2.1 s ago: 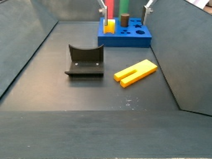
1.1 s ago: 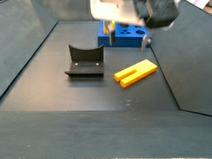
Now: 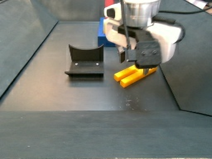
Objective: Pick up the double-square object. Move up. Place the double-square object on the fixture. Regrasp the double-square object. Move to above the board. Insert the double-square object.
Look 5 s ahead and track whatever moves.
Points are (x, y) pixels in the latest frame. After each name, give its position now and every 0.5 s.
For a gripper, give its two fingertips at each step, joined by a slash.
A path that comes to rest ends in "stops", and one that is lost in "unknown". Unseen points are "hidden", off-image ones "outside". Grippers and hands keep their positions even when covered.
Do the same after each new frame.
yellow double-square object: (136, 73) (136, 73) (136, 72) (136, 73) (134, 72) (135, 68) (135, 60) (137, 47) (140, 34) (139, 21) (120, 15)
gripper: (123, 62)/(144, 72) (120, 69)/(138, 80) (122, 70)/(139, 82) (127, 73)/(134, 79) (125, 73)/(133, 79) (125, 70)/(132, 76) (126, 60)/(134, 66) (128, 49)/(136, 55) (130, 35)/(139, 40) (129, 21)/(140, 26) (112, 17)/(124, 20)

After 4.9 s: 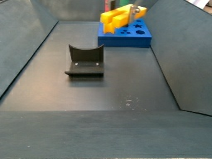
yellow double-square object: (123, 16) (105, 13) (97, 12) (91, 10) (85, 9) (85, 7) (87, 29) (86, 45) (85, 49) stops
gripper: (115, 17)/(127, 21) (99, 16)/(112, 18) (86, 16)/(99, 17) (79, 16)/(92, 17) (79, 15)/(92, 15) (79, 14)/(92, 15) (81, 32)/(92, 32) (80, 51)/(91, 51) (73, 51)/(96, 51) (69, 34)/(95, 34) (66, 12)/(93, 11)

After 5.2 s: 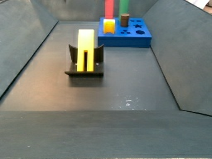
yellow double-square object: (85, 49) (85, 49) (85, 49) (85, 49) (85, 49) (85, 49) (85, 49) (85, 49) (85, 49) (80, 42) (71, 28)
gripper: (66, 1)/outside outside outside outside outside outside outside (71, 16)/(97, 14) (73, 33)/(97, 32) (79, 38)/(89, 37) (68, 21)/(80, 21)

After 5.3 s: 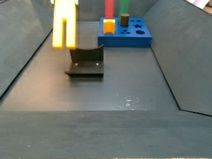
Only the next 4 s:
yellow double-square object: (65, 21) (74, 13) (84, 5) (93, 1) (102, 0) (111, 0) (107, 3) (108, 7) (110, 11)
gripper: (60, 7)/(74, 8) outside outside outside outside outside outside outside (106, 0)/(115, 0)

